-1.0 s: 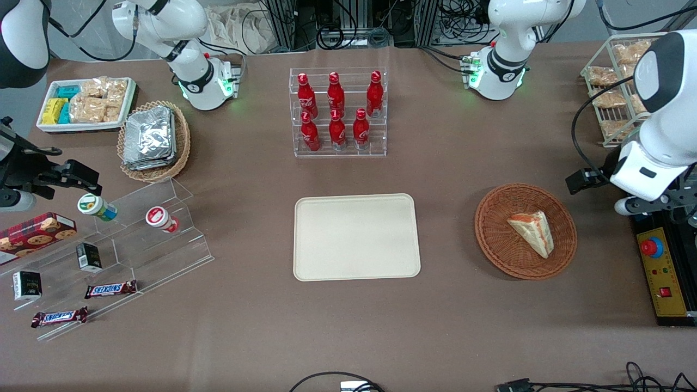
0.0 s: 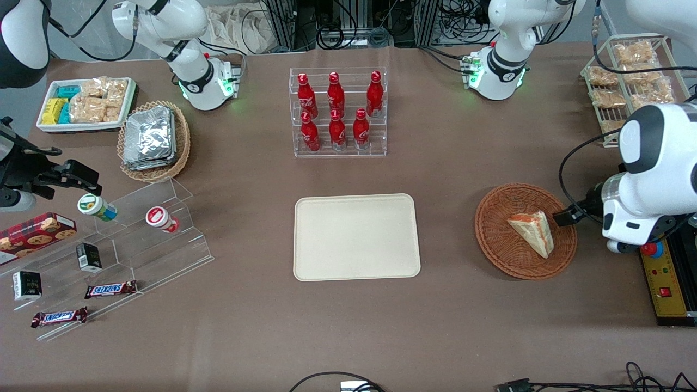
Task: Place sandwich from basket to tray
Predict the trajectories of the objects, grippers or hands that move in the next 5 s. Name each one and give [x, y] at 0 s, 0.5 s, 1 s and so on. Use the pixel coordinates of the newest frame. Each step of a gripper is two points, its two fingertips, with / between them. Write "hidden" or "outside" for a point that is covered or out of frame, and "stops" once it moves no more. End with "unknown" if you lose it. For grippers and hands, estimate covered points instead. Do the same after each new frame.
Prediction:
triangular sandwich: [533, 232] [533, 232] [533, 232] [532, 237] [531, 242] [530, 246] hidden hidden [402, 252] stops
right gripper: [610, 226]/[619, 237] [578, 230]/[585, 243] [548, 227]/[542, 241] [545, 232]/[537, 245] [543, 237]/[533, 249] [518, 243]/[511, 252] [446, 249]/[453, 252] [399, 253]/[413, 253] [393, 249]/[412, 249] [433, 226]/[454, 226] [539, 209]/[559, 209]

